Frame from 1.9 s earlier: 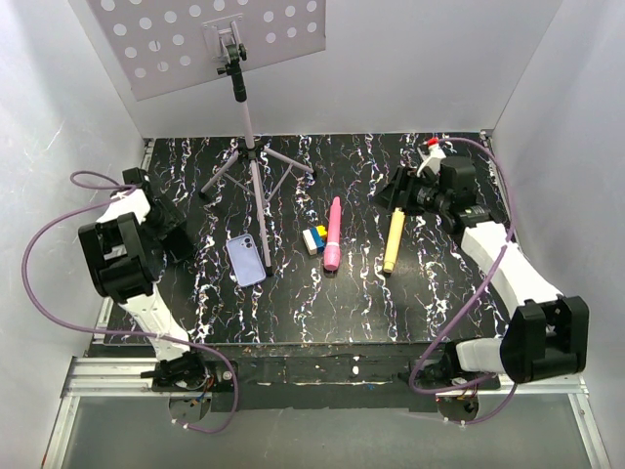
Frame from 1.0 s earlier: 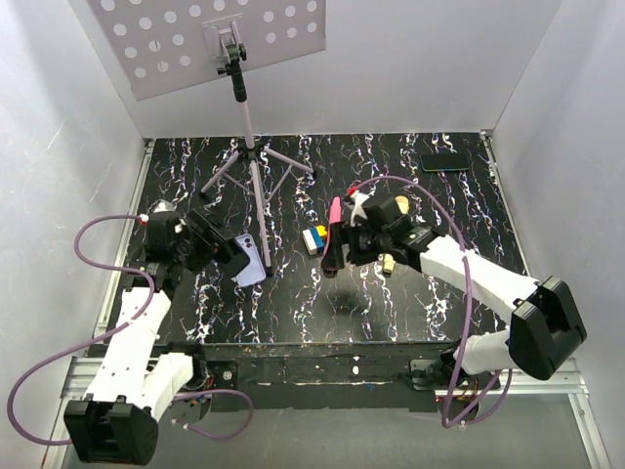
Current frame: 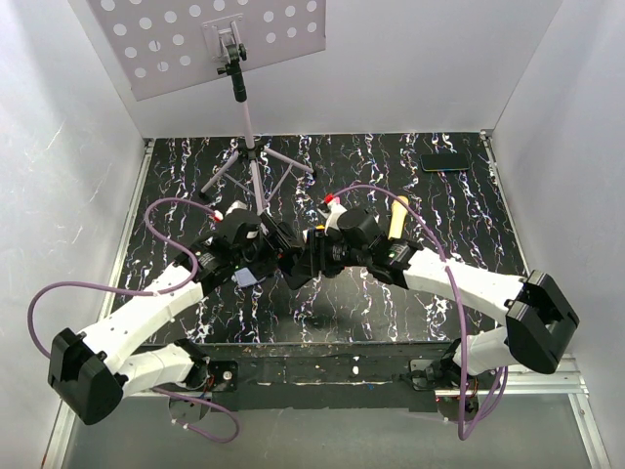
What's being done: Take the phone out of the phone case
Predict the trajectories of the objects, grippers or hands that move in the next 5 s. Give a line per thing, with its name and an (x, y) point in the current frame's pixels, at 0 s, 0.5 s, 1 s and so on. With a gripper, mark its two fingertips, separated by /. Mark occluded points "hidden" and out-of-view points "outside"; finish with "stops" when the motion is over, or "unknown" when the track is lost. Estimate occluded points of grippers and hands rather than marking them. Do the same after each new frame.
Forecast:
black-screened phone: (289, 261) (305, 253) (326, 242) (335, 231) (327, 235) (323, 240) (318, 245) (311, 250) (309, 252) (303, 255) (299, 255)
black phone case: (289, 261) (305, 253) (326, 242) (335, 231) (327, 235) (323, 240) (318, 245) (311, 250) (309, 252) (303, 255) (299, 255)
robot's left gripper: (280, 262)/(298, 244) (286, 257)/(304, 239) (268, 234)/(297, 219) (300, 228)/(313, 216) (316, 225)/(321, 219) (322, 219)/(323, 218) (318, 219)/(319, 219) (318, 229)/(319, 229) (319, 230)/(319, 230) (316, 234)/(315, 234) (314, 235)/(312, 235)
robot's right gripper: (291, 271)/(304, 269) (300, 273)/(301, 272) (332, 264)/(333, 265) (338, 255)/(338, 255) (331, 257)/(331, 257) (325, 265)/(324, 265) (327, 266)/(329, 261) (334, 284)/(334, 276) (323, 291)/(323, 289) (316, 301)/(315, 299) (311, 300)/(311, 297)

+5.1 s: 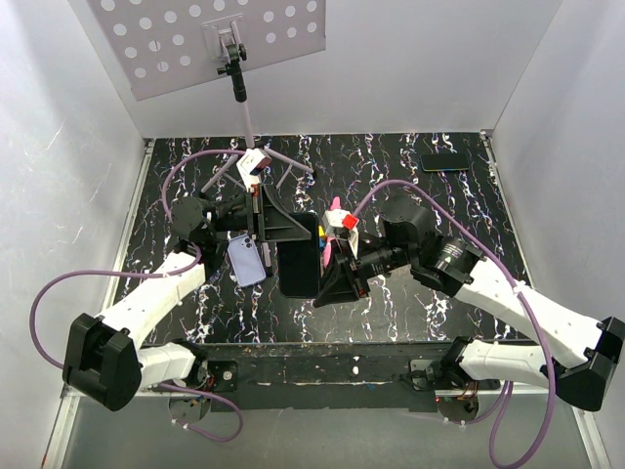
black-screened phone: (299, 255) (306, 251) (304, 245) (299, 226) (298, 205) (298, 203) (298, 206) (297, 215) (295, 221) (295, 226) (295, 229)
black phone case: (299, 255) (306, 251) (304, 245) (299, 226) (298, 205) (298, 203) (298, 206) (297, 215) (295, 221) (295, 226) (295, 229)
robot's left gripper: (314, 234)/(313, 234) (329, 233)/(328, 232) (311, 211)/(311, 211) (307, 192)/(306, 191) (297, 174)/(296, 173) (299, 170)/(297, 169) (296, 168)/(294, 167) (291, 178)/(289, 175) (299, 194)/(298, 192) (301, 196)/(302, 195) (307, 201)/(307, 200)
robot's right gripper: (312, 299)/(311, 296) (314, 294)/(313, 290) (328, 261)/(334, 254) (313, 270)/(323, 252) (304, 253)/(315, 238) (298, 244)/(306, 226) (292, 235)/(294, 229) (289, 237)/(289, 237) (315, 238)/(323, 229) (321, 271)/(324, 258) (315, 272)/(314, 265)

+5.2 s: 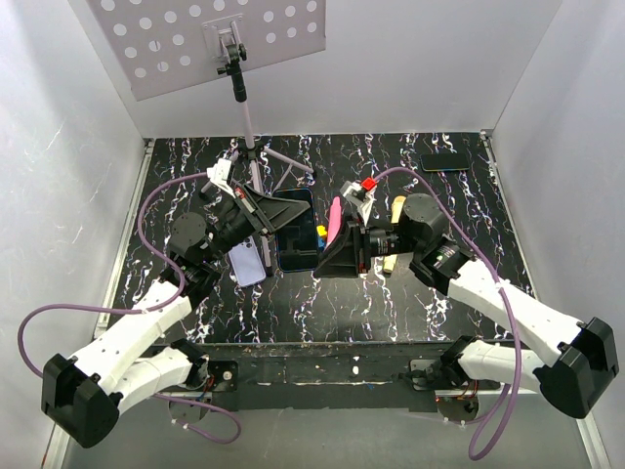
black-screened phone: (296, 230) (293, 221) (292, 217) (295, 223) (297, 226) (297, 225) (296, 224) (294, 223) (291, 211) (294, 207) (301, 206)
black phone case: (296, 230) (293, 222) (292, 218) (295, 224) (297, 226) (297, 225) (296, 224) (294, 223) (291, 211) (294, 207) (301, 206)
robot's left gripper: (308, 202)/(308, 202) (308, 196)/(308, 195) (306, 190)/(305, 189) (309, 197)/(308, 196) (312, 197)/(311, 196) (312, 196)/(311, 195) (312, 196)/(311, 195) (309, 195)/(308, 194) (303, 181)/(302, 179) (305, 181)/(304, 180) (310, 180)/(310, 178)
robot's right gripper: (312, 272)/(311, 267) (309, 264)/(309, 262) (309, 257)/(309, 255) (320, 273)/(326, 261) (317, 271)/(312, 259) (317, 271)/(312, 261) (316, 269)/(311, 260) (312, 264)/(311, 261) (310, 246)/(310, 244) (307, 246)/(308, 245) (314, 243)/(315, 242)

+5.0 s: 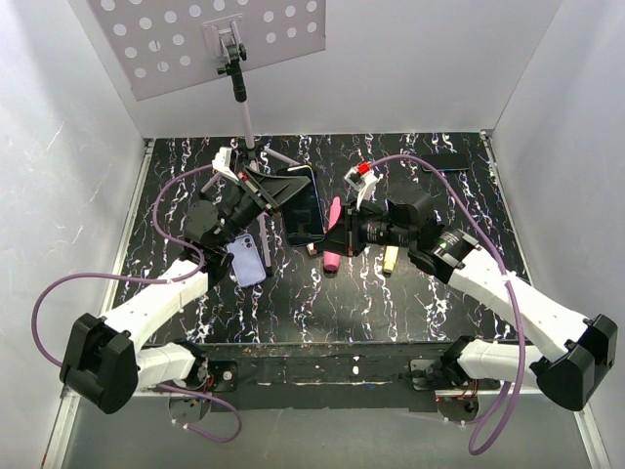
black-screened phone: (301, 205) (308, 221) (306, 216) (303, 208) (300, 202) (298, 198) (298, 197) (293, 195) (289, 201) (292, 207) (297, 211)
black phone case: (301, 205) (308, 221) (306, 216) (303, 208) (300, 202) (298, 198) (298, 197) (293, 195) (289, 201) (292, 207) (297, 211)
robot's left gripper: (310, 180)/(310, 178) (319, 188)/(317, 186) (319, 201)/(318, 200) (305, 180)/(304, 178) (299, 170)/(297, 169) (297, 167)/(295, 167) (297, 167)/(295, 166) (291, 162)/(288, 161) (289, 167)/(285, 166) (296, 176)/(294, 175) (303, 181)/(302, 180)
robot's right gripper: (314, 243)/(315, 242) (326, 238)/(326, 238) (333, 248)/(340, 245) (308, 264)/(315, 252) (297, 248)/(303, 234) (295, 244)/(300, 231) (294, 239)/(298, 228) (290, 232)/(290, 231) (296, 220)/(296, 220) (311, 252)/(316, 239) (319, 257)/(320, 246)

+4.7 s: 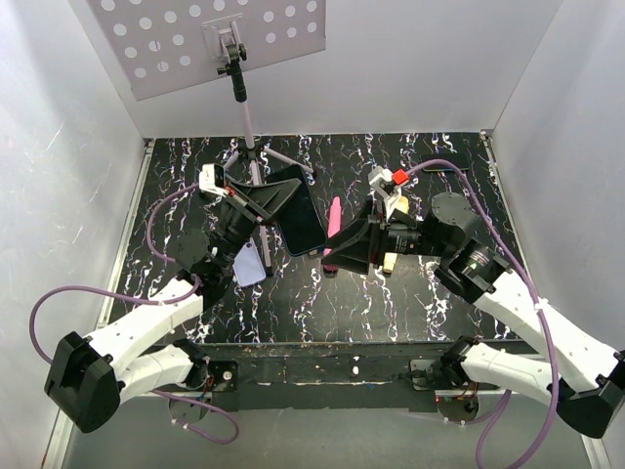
black-screened phone: (297, 210) (297, 212) (297, 214) (297, 213) (290, 200) (289, 191) (294, 215) (295, 224) (294, 224) (295, 221) (295, 219)
black phone case: (297, 210) (297, 212) (297, 214) (297, 213) (290, 200) (289, 191) (294, 215) (295, 224) (294, 224) (295, 221) (295, 219)
robot's left gripper: (300, 179)/(299, 178) (303, 182)/(302, 181) (304, 183)/(303, 182) (310, 186)/(307, 184) (299, 169)/(296, 167) (297, 162)/(295, 160) (303, 190)/(303, 189) (304, 196)/(304, 195) (304, 197)/(304, 195) (306, 197)/(306, 195) (297, 207)/(303, 202)
robot's right gripper: (321, 258)/(322, 244) (316, 255)/(316, 247) (313, 252)/(313, 249) (312, 259)/(310, 255) (304, 233)/(304, 230) (305, 217)/(307, 214) (325, 255)/(340, 243) (322, 252)/(324, 250) (314, 252)/(316, 250) (302, 245)/(304, 245) (299, 236)/(299, 236)

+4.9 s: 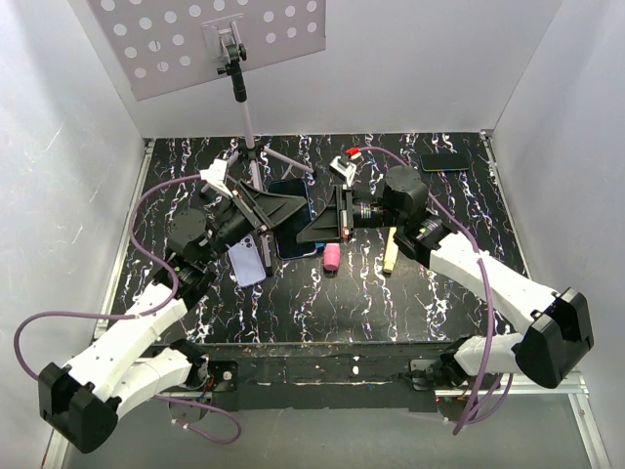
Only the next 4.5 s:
black-screened phone: (293, 219) (305, 216) (314, 214) (314, 214) (312, 215) (314, 224) (328, 221) (332, 221) stops
black phone case: (293, 219) (305, 216) (314, 214) (314, 214) (310, 214) (280, 223) (248, 240) (242, 246) (243, 250) (244, 256)
robot's left gripper: (300, 203)/(304, 198) (283, 216)/(288, 222) (295, 229)/(295, 236) (298, 230)/(298, 236) (299, 226)/(300, 228) (263, 246)/(265, 246) (234, 257)/(237, 256) (238, 257)/(240, 255) (238, 259)/(240, 257) (238, 264)/(242, 261)
robot's right gripper: (297, 238)/(297, 238) (314, 232)/(314, 232) (319, 235)/(319, 235) (320, 235)/(320, 235) (317, 235)/(317, 235) (321, 242)/(321, 242) (330, 238)/(330, 238) (334, 241)/(334, 241) stops

